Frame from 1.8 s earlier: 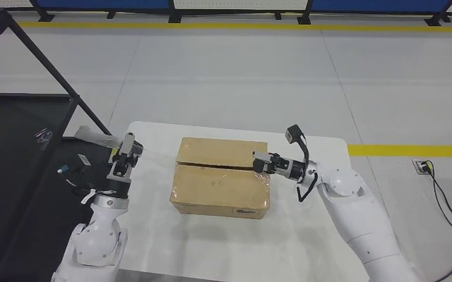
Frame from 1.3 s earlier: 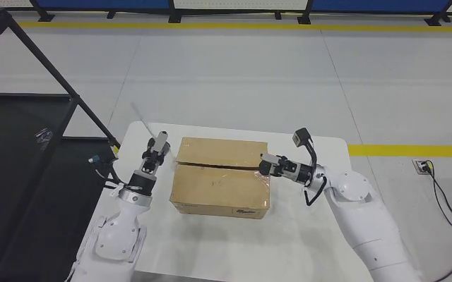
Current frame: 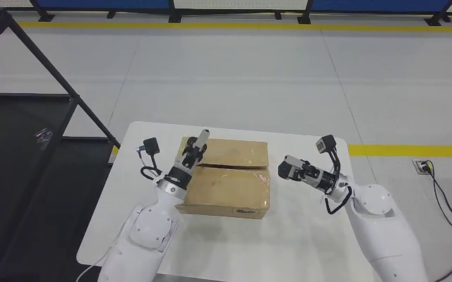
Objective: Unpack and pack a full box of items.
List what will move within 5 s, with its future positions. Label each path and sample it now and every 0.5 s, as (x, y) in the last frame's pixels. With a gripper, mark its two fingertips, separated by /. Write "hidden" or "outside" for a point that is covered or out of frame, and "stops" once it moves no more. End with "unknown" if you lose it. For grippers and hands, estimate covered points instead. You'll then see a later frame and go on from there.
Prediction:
strip of clear packing tape: (191, 152) (189, 151) (181, 150) (172, 149) (157, 157) (167, 164) (168, 162) (169, 159) (168, 157) (166, 155) (164, 152)
robot's left gripper: (198, 141)/(206, 132) (182, 131)/(173, 123) (120, 149)/(94, 137) (170, 161)/(160, 146) (127, 150)/(113, 137) (130, 180)/(121, 158) (154, 187)/(136, 164) (169, 173)/(147, 150) (163, 159)/(137, 140) (153, 154)/(123, 138) (149, 151)/(117, 139)
robot's right gripper: (287, 157)/(280, 167) (280, 156)/(274, 165) (273, 156)/(269, 165) (274, 156)/(269, 161) (276, 161)/(272, 166) (271, 161)/(268, 166) stops

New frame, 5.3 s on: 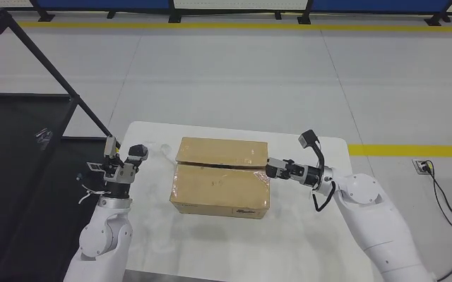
strip of clear packing tape: (160, 151) (143, 149) (158, 152) (180, 149) (195, 149) (209, 148) (218, 142) (221, 147) (227, 150) (231, 154) (225, 159)
robot's left gripper: (142, 147)/(109, 137) (134, 135)/(86, 130) (151, 139)/(106, 133) (171, 139)/(132, 129) (187, 135)/(152, 122) (202, 131)/(171, 118) (202, 128)/(170, 115) (198, 134)/(171, 122) (177, 147)/(153, 140) (157, 156)/(145, 158) (158, 156)/(170, 170)
robot's right gripper: (269, 160)/(267, 166) (261, 160)/(265, 164) (248, 168)/(257, 161) (236, 174)/(251, 156) (224, 177)/(243, 156) (198, 180)/(221, 160) (210, 158)/(210, 158) (226, 150)/(226, 150) (237, 145)/(237, 145) (234, 150)/(235, 150) (230, 152)/(230, 151)

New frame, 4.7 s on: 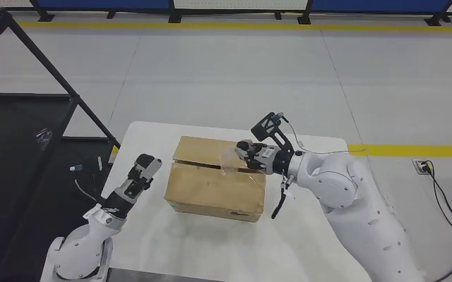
strip of clear packing tape: (230, 159) (222, 159) (216, 159) (213, 159) (212, 158) (211, 157) (210, 155) (208, 150) (205, 146) (202, 146) (201, 148)
robot's left gripper: (150, 158)/(158, 162) (170, 156)/(197, 183) (193, 155)/(218, 176) (198, 153)/(213, 163) (196, 153)/(207, 161) (194, 152)/(195, 153) (184, 148)/(184, 149) (174, 146)/(174, 146) (152, 148)/(152, 148) (142, 152)/(142, 152) (134, 151)/(134, 151)
robot's right gripper: (234, 150)/(235, 150) (225, 153)/(225, 152) (219, 154)/(219, 153) (216, 155)/(217, 155) (219, 153)/(220, 153) (222, 151)/(222, 151) (226, 148)/(227, 148) (230, 146)/(230, 146) (241, 143)/(242, 143) (247, 145)/(247, 144) (249, 147)/(249, 147)

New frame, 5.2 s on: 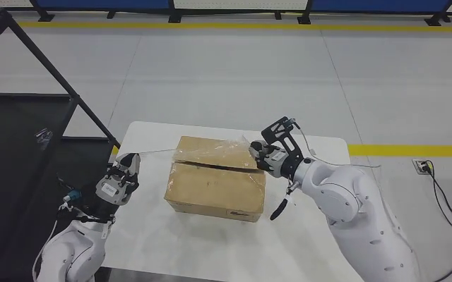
strip of clear packing tape: (201, 149) (201, 148) (203, 151) (210, 151) (213, 143) (196, 133) (165, 129) (165, 130) (166, 121) (167, 119) (169, 118)
robot's left gripper: (135, 152)/(136, 152) (131, 153)/(131, 154) (117, 151)/(143, 162) (113, 155)/(147, 168) (113, 160)/(144, 171) (119, 164)/(148, 174) (140, 173)/(144, 179) (141, 174)/(143, 179) (148, 166)/(136, 169) (176, 169)/(163, 169) (179, 165)/(171, 164)
robot's right gripper: (248, 149)/(248, 149) (250, 146)/(251, 146) (248, 142)/(248, 142) (248, 137)/(249, 136) (239, 129)/(239, 128) (198, 111)/(198, 111) (171, 102)/(171, 101) (170, 102)/(170, 102) (173, 86)/(174, 85) stops

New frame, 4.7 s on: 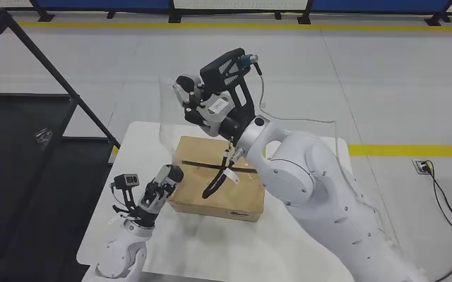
strip of clear packing tape: (167, 118) (170, 117) (173, 116) (177, 114) (182, 111) (179, 112) (173, 113) (168, 113) (168, 117) (185, 121) (194, 124)
robot's left gripper: (179, 167)/(166, 166) (179, 166)/(177, 166) (181, 168)/(170, 168) (175, 166)/(165, 166) (173, 166)/(164, 166) (185, 168)/(172, 167) (189, 163)/(174, 161) (184, 159)/(168, 159) (164, 157)/(164, 157) (158, 158)/(158, 158) (156, 167)/(156, 167)
robot's right gripper: (174, 86)/(174, 86) (177, 86)/(178, 86) (179, 85)/(179, 85) (181, 82)/(181, 82) (180, 82)/(180, 81) (178, 82)/(178, 82) (177, 82)/(178, 82) (178, 82)/(178, 82) (188, 82)/(188, 81) (215, 85)/(215, 85) (229, 94)/(229, 94)

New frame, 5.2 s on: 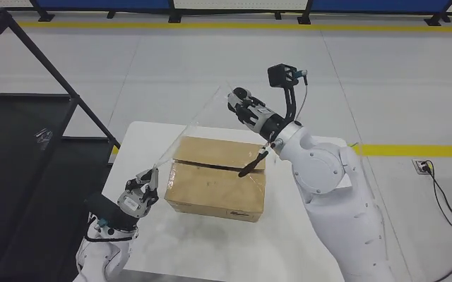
strip of clear packing tape: (193, 125) (192, 129) (191, 140) (192, 143) (190, 147) (185, 152) (181, 157) (178, 162) (179, 162) (182, 160) (182, 160)
robot's left gripper: (154, 166)/(155, 166) (153, 166)/(154, 166) (156, 170)/(157, 171) (153, 172)/(153, 172) (152, 173)/(152, 173) (144, 167)/(145, 167) (142, 167)/(142, 167) (147, 167)/(147, 167) (149, 167)/(149, 168) (152, 166)/(152, 167) (148, 168)/(148, 168)
robot's right gripper: (228, 95)/(229, 95) (231, 110)/(231, 110) (228, 136)/(229, 137) (231, 146)/(232, 146) (225, 164)/(225, 164) (211, 167)/(211, 167) (210, 167)/(211, 168) (203, 164)/(203, 164) (204, 164)/(204, 165) (201, 155)/(201, 156) (201, 149)/(201, 150)

